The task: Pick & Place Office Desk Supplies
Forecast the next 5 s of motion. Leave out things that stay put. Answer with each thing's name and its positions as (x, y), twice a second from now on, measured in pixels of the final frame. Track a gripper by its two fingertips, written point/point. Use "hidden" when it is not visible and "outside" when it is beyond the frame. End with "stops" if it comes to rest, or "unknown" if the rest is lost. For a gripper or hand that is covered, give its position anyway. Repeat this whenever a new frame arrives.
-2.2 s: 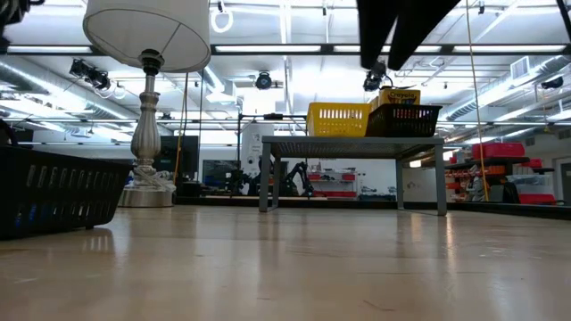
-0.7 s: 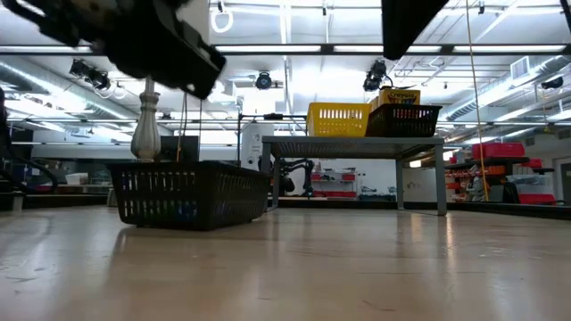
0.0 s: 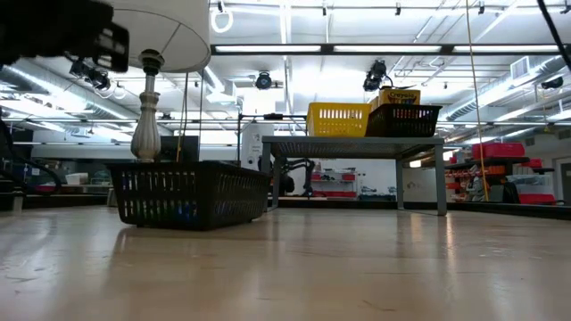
black slotted basket with colorful supplies: (190, 194) (190, 194) (191, 194) (192, 193) (198, 192) (204, 190) (228, 144) (251, 99) (269, 104) (285, 113) (289, 117)
robot's left gripper: (109, 1)/(109, 1) (138, 89)/(137, 89) stops
robot's right gripper: outside (157, 107)/(164, 120) (173, 173)/(180, 172) (201, 185)/(202, 181) (196, 181)/(196, 181) (234, 175)/(234, 175) (255, 76)/(255, 76) (270, 80)/(269, 79) (284, 88)/(284, 88) (299, 100)/(299, 100) (303, 107)/(303, 107)

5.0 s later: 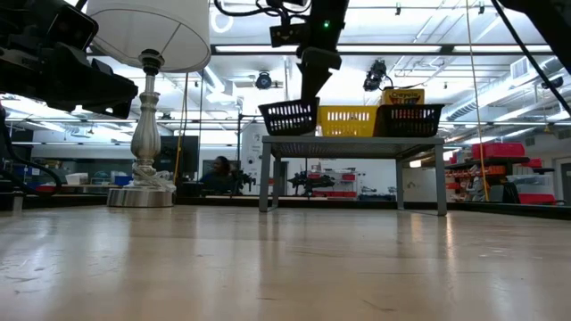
robot's left gripper: (136, 91)/(135, 91) (136, 91)/(135, 91) (136, 91)/(135, 91) (137, 90)/(136, 89) (137, 89)/(136, 88) (136, 91)/(135, 91) (136, 91)/(135, 90) (136, 90)/(135, 90) (136, 91)/(135, 91) (136, 91)/(134, 90) (125, 41)/(123, 40)
robot's right gripper: (303, 107)/(303, 107) (301, 108)/(301, 107) (260, 87)/(263, 85) outside (295, 94)/(298, 91) (311, 98)/(315, 94) (328, 96)/(333, 92) (324, 99)/(329, 97) (317, 105)/(322, 103) (305, 83)/(309, 84) outside

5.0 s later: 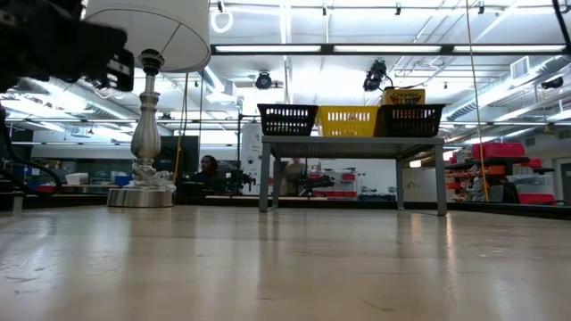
robot's left gripper: (125, 41)/(123, 40) outside (123, 38)/(121, 38) (131, 48)/(130, 48) (135, 63)/(134, 62) (136, 63)/(135, 63) (137, 45)/(136, 44) (114, 38)/(113, 37) outside (84, 22)/(83, 21) (138, 67)/(137, 67)
robot's right gripper: outside outside outside outside/(528, 3) (509, 34)/(477, 50) (465, 76)/(447, 84) (475, 64)/(456, 73) stops

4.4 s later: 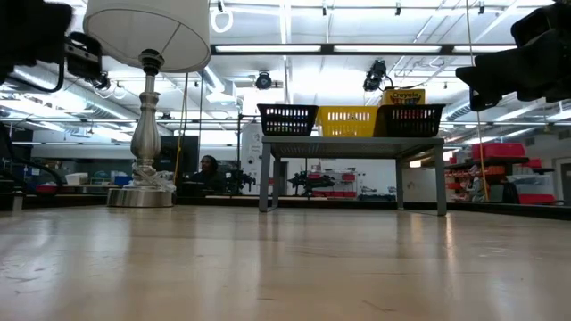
robot's left gripper: (62, 9)/(60, 8) (135, 59)/(135, 59) (133, 65)/(132, 65) (133, 64)/(132, 63) (122, 56)/(119, 55) (111, 44)/(107, 42) (120, 50)/(116, 48) stops

